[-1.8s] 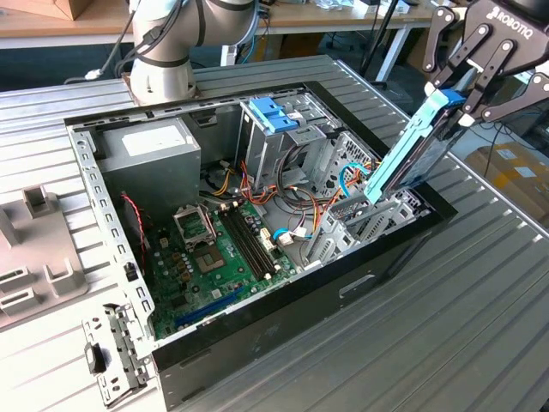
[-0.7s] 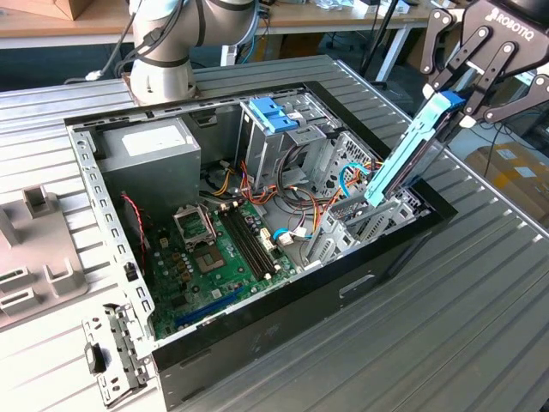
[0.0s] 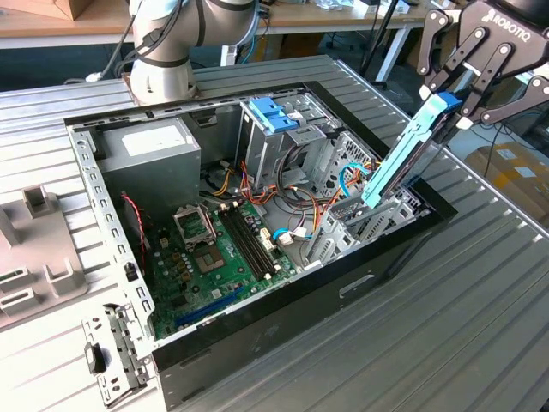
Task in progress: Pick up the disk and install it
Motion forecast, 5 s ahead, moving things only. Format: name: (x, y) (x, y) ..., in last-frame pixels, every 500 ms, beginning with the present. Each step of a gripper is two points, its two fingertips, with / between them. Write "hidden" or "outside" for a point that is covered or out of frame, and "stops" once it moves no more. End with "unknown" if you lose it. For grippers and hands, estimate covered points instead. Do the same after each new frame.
hard disk in blue caddy: (422, 148) (419, 149) (417, 151) (416, 152) (415, 153) (413, 155) (412, 156) (410, 157) (409, 159) (406, 160) (403, 161)
gripper: (422, 119)/(441, 135) (420, 121)/(439, 136) (417, 123)/(436, 138) (415, 124)/(434, 139) (414, 125)/(433, 141) (413, 127)/(431, 142) (412, 128)/(430, 144) (411, 129)/(429, 145) (409, 131)/(427, 147) (406, 133)/(424, 149) (403, 135)/(420, 151)

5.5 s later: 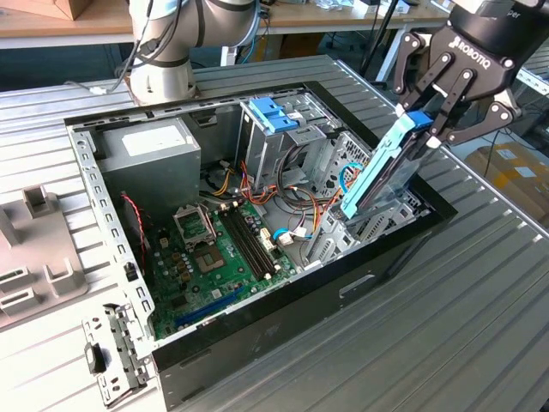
hard disk in blue caddy: (399, 161) (397, 162) (395, 163) (392, 164) (390, 165) (388, 169) (385, 173) (382, 178) stops
gripper: (399, 136)/(415, 152) (397, 137)/(413, 153) (394, 137)/(410, 153) (391, 137)/(407, 153) (389, 141)/(404, 157) (381, 155)/(395, 170) (380, 157)/(394, 172) (379, 158)/(393, 173) stops

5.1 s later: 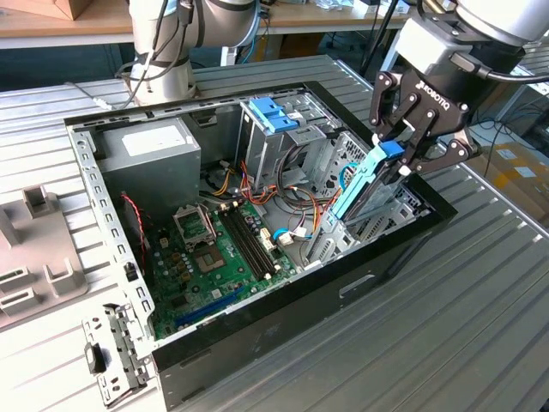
hard disk in blue caddy: (380, 181) (372, 193) (364, 204) (356, 216) (349, 225) stops
gripper: (378, 161)/(391, 176) (377, 161)/(391, 177) (376, 159)/(393, 179) (381, 166)/(387, 173) (384, 169)/(384, 170) (384, 169)/(384, 170) (384, 169)/(384, 170) (384, 170)/(385, 171) (386, 172)/(386, 172) stops

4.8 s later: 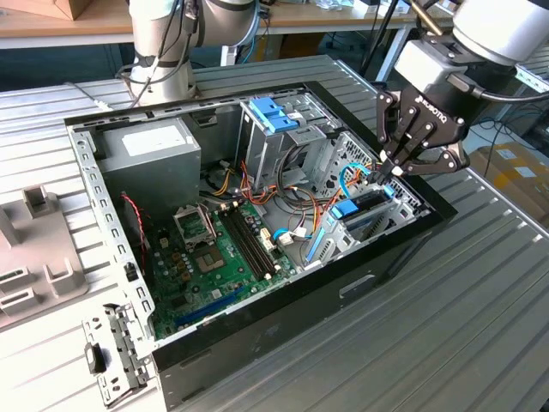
gripper: (385, 176)/(386, 176) (387, 176)/(387, 177) (389, 177)/(389, 178) (392, 178)/(392, 179) (394, 179)/(395, 179) (398, 179)/(398, 179) (401, 178)/(401, 179) stops

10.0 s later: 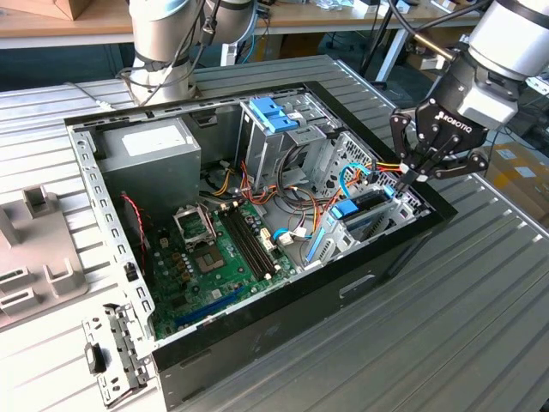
gripper: (405, 182)/(405, 182) (405, 183)/(406, 183) (406, 183)/(406, 183) (407, 184)/(407, 184) (407, 184)/(408, 184) (408, 183)/(408, 183) (409, 181)/(409, 181) (406, 178)/(406, 178) (404, 177)/(405, 177) (395, 174)/(412, 179) (395, 173)/(412, 178)

